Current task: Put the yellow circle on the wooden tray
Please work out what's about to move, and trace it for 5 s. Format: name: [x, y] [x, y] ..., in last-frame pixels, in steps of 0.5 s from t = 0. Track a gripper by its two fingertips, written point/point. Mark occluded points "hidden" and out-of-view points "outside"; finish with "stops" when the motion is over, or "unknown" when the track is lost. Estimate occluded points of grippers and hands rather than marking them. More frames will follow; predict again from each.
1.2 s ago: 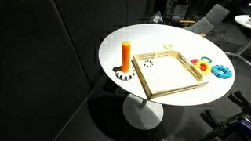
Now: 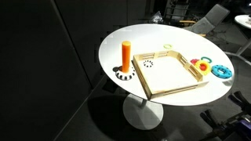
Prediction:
gripper: outside outside outside/[247, 48] outside/[244, 48] [247, 51]/[232, 53] [233, 58]/[219, 61] [224, 60]/[211, 63] [216, 59]/[205, 62] [212, 59]/[203, 63] [212, 62]/[204, 65] [207, 65]/[202, 67]

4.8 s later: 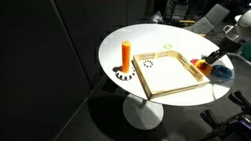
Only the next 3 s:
yellow ring: [203, 67] [201, 64] [198, 61] [194, 57] [186, 60] [180, 66] [179, 66]
gripper: [209, 64]/[203, 66] [204, 63]/[202, 65] [201, 60]/[200, 61] [197, 56]/[195, 57] [189, 59]/[187, 60] [193, 59]/[186, 63] [207, 54]/[198, 58]

